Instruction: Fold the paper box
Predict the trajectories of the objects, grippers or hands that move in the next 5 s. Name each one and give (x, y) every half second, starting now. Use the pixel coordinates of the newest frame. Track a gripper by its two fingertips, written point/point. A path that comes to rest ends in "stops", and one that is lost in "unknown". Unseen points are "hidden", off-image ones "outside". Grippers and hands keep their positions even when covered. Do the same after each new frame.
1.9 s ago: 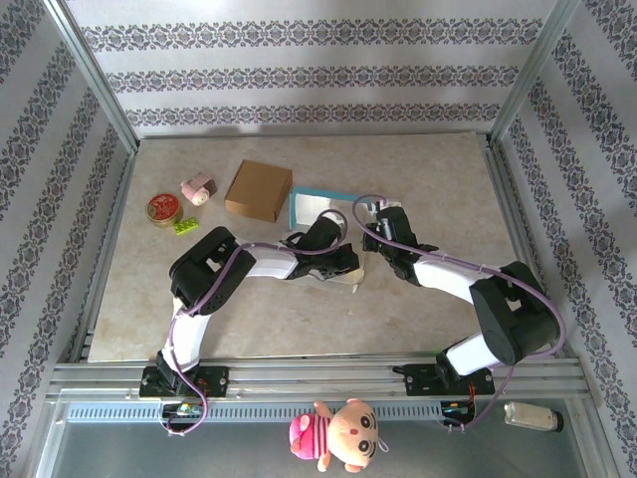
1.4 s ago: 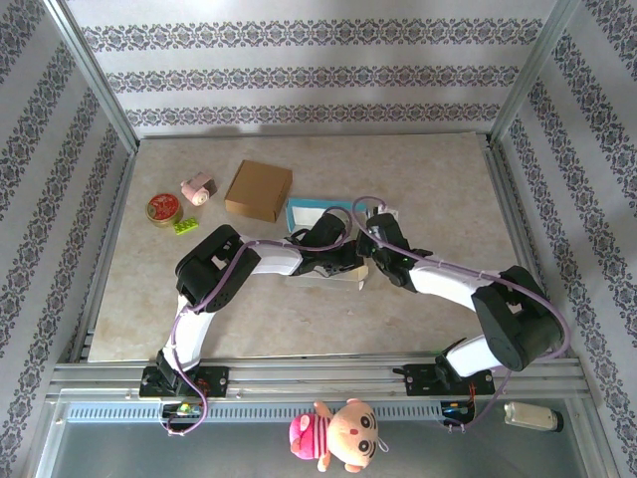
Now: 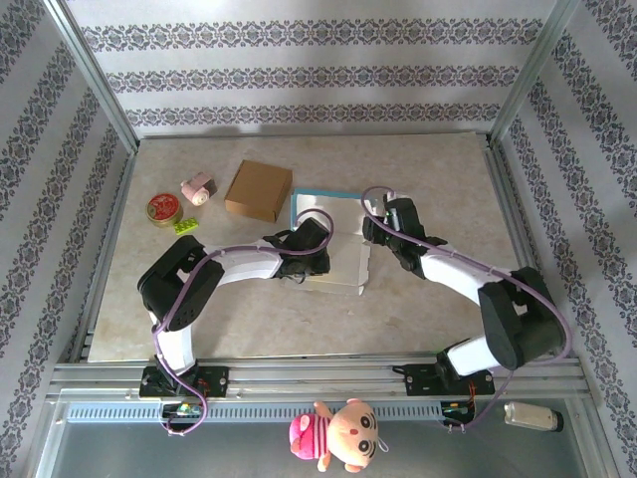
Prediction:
robot's left gripper: (320, 265)/(324, 265) (324, 265)/(327, 265) (328, 262)/(331, 262) (330, 262)/(333, 262) (323, 246)/(335, 245) (272, 204)/(292, 193) (292, 207)/(307, 199) (297, 207)/(308, 200) stops
robot's right gripper: (370, 222)/(389, 223) (376, 227)/(376, 227) (372, 223)/(373, 223) (373, 237)/(373, 237) (370, 236)/(370, 236) (370, 236)/(370, 236) (369, 236)/(369, 236) (355, 239)/(367, 240) (385, 218)/(410, 212) (374, 237)/(389, 227) (369, 223)/(380, 215)

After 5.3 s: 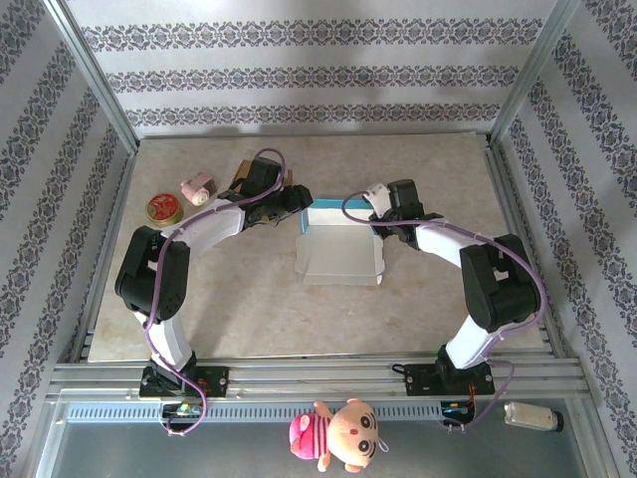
blue and white paper box: (340, 241) (326, 263) (306, 271) (306, 270) (307, 270) (310, 269) (313, 268) (316, 266) (320, 264) stops
robot's left gripper: (298, 207)/(310, 202) (278, 207)/(298, 197) (234, 237)/(256, 224) (233, 239)/(256, 226) (236, 246)/(259, 233) (250, 240)/(270, 226) (259, 244)/(271, 236) (263, 244)/(275, 237) (266, 244)/(277, 237) stops
robot's right gripper: (374, 217)/(378, 215) (357, 223)/(358, 222) (336, 238)/(338, 237) (332, 240)/(342, 233) (329, 240)/(333, 237) (331, 236)/(331, 236) (328, 238)/(334, 234) (332, 231)/(336, 228) (332, 227)/(336, 225) (329, 224)/(335, 221) (335, 226)/(344, 221)

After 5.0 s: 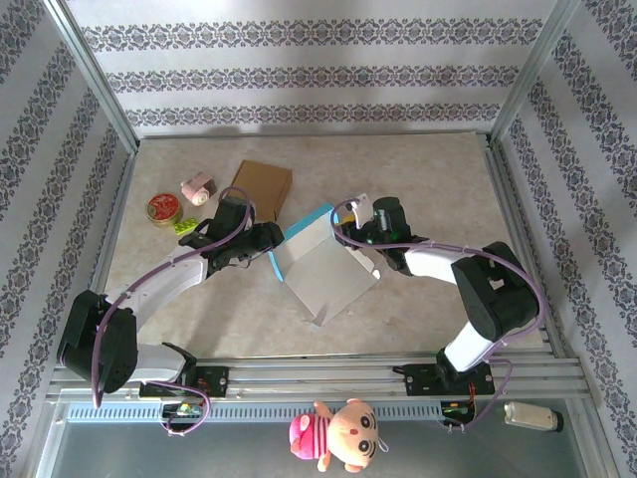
blue and white paper box: (323, 262) (324, 262) (344, 227) (370, 244) (372, 263) (361, 265) (358, 266) (357, 265) (356, 262) (354, 259) (353, 255)
robot's left gripper: (269, 244)/(281, 238) (268, 245)/(282, 237) (218, 220)/(243, 208) (218, 239)/(245, 227) (217, 243)/(243, 231) (218, 243)/(244, 231) (239, 238)/(268, 239) (299, 222)/(315, 246) (311, 221)/(323, 243) (322, 216)/(328, 228) (320, 212)/(320, 212)
robot's right gripper: (335, 226)/(344, 221) (334, 223)/(335, 223) (351, 181)/(351, 180) (345, 231)/(345, 231) (332, 265)/(327, 262) (315, 275)/(305, 269) (332, 232)/(340, 207) (391, 228)/(421, 231) (391, 249)/(408, 251) (398, 250)/(407, 251) (397, 236)/(397, 236)

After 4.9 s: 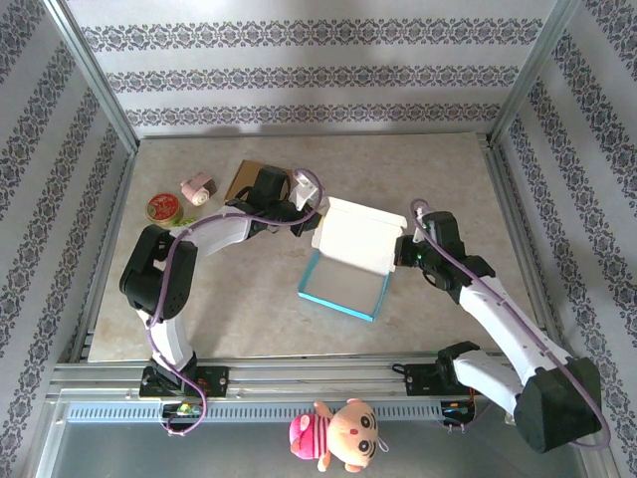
blue and white paper box: (352, 257) (356, 246) (359, 235) (364, 232) (366, 232) (367, 232) (367, 233) (366, 235) (360, 237) (346, 230) (342, 226)
robot's left gripper: (322, 218)/(322, 218) (312, 189)/(312, 189) (314, 204)/(315, 204) (327, 206)/(329, 206) (329, 206)/(330, 207) (326, 198)/(338, 207) (309, 182)/(328, 197) (279, 205)/(305, 223) (279, 218)/(305, 233) (281, 212)/(305, 226) (280, 201)/(300, 214)
robot's right gripper: (399, 244)/(400, 244) (385, 201)/(385, 201) (379, 213)/(387, 214) (391, 200)/(423, 198) (394, 220)/(402, 220) (396, 208)/(429, 207) (386, 203)/(410, 185) (377, 196)/(380, 173) (373, 197)/(373, 197) (358, 193)/(358, 193) (354, 194)/(354, 194)

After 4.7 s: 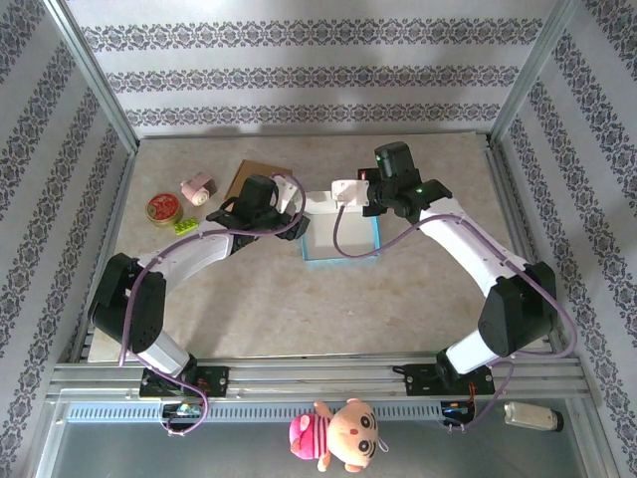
blue and white paper box: (340, 225) (342, 227) (339, 227) (335, 227) (336, 228) (334, 228) (333, 232) (332, 237) (331, 241) stops
robot's left gripper: (280, 206)/(303, 220) (284, 201)/(298, 211) (297, 197)/(301, 200) (296, 197)/(296, 197) (297, 200)/(297, 200) (296, 200)/(296, 200) (295, 199)/(295, 199) (298, 213)/(298, 213) (298, 223)/(298, 223) (298, 241)/(300, 241) (295, 256)/(305, 255)
robot's right gripper: (354, 190)/(354, 190) (354, 193)/(354, 193) (354, 193)/(354, 193) (360, 216)/(375, 186) (376, 210)/(390, 198) (378, 209)/(380, 207) (372, 204)/(372, 204) (371, 218)/(371, 218) (371, 228)/(371, 228) (370, 241)/(371, 241) (366, 260)/(383, 258)

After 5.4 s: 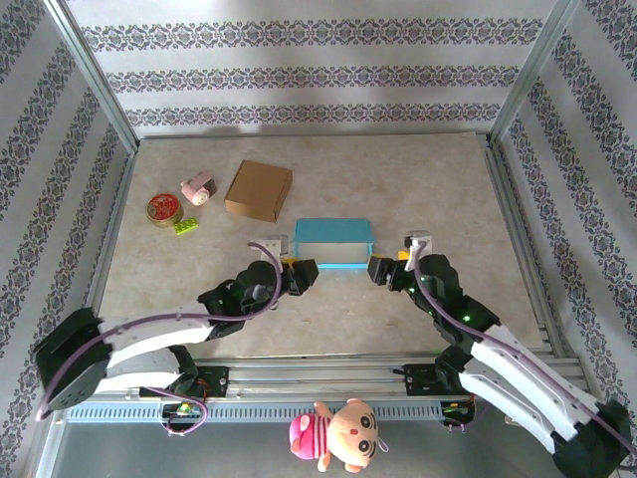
robot's left gripper: (300, 260)/(315, 261) (274, 216)/(287, 209) (294, 246)/(297, 244) (286, 250)/(295, 245) (283, 239)/(297, 233) (291, 248)/(297, 245) (281, 240)/(299, 231) (285, 246)/(305, 235) (298, 245)/(311, 233) (291, 236)/(308, 224) (298, 241)/(315, 229)
robot's right gripper: (372, 256)/(397, 254) (374, 217)/(391, 223) (365, 247)/(372, 249) (368, 247)/(382, 249) (363, 243)/(380, 246) (363, 245)/(373, 246) (366, 243)/(368, 244) (370, 243)/(370, 243) (370, 243)/(371, 243) (377, 245)/(377, 245) (379, 245)/(379, 246)

